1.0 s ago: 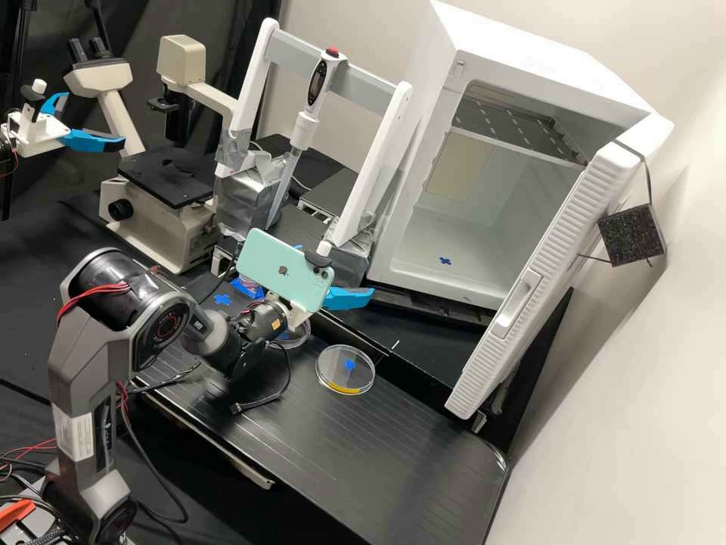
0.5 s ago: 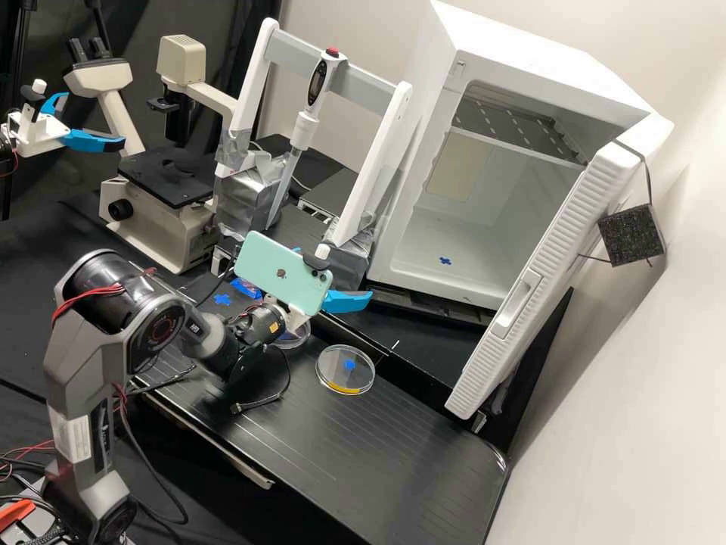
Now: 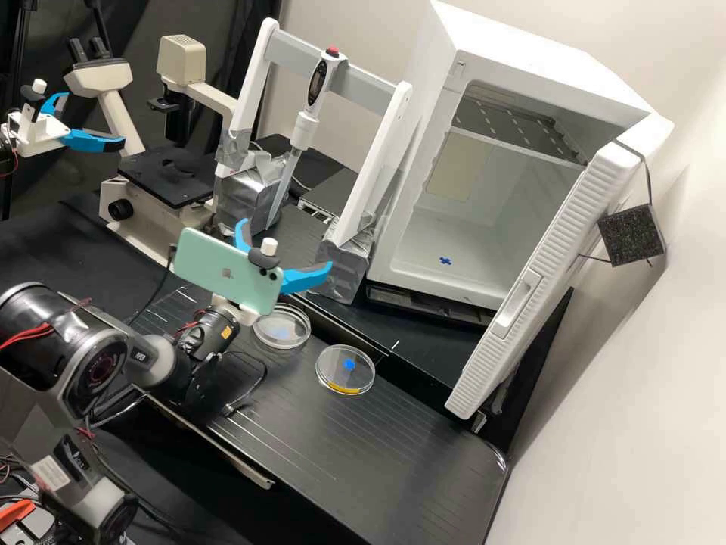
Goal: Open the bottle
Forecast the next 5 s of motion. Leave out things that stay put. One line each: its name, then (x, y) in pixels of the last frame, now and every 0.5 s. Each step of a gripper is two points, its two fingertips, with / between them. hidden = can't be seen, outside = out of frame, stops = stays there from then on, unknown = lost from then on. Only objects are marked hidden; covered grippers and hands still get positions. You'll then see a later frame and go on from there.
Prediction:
white bottle cap: hidden (254, 267) hidden hidden hidden hidden (254, 267) (254, 264) (251, 255) (231, 271) (223, 281)
robot's right gripper: (332, 268)/(245, 222) (298, 268)/(210, 234) (273, 248)/(256, 242) (278, 248)/(262, 242) (277, 255)/(261, 249) (273, 260)/(257, 254) (270, 260)/(254, 253) (268, 259)/(252, 252) (271, 240)/(254, 234) (237, 263)/(219, 257) (241, 275)/(224, 269)

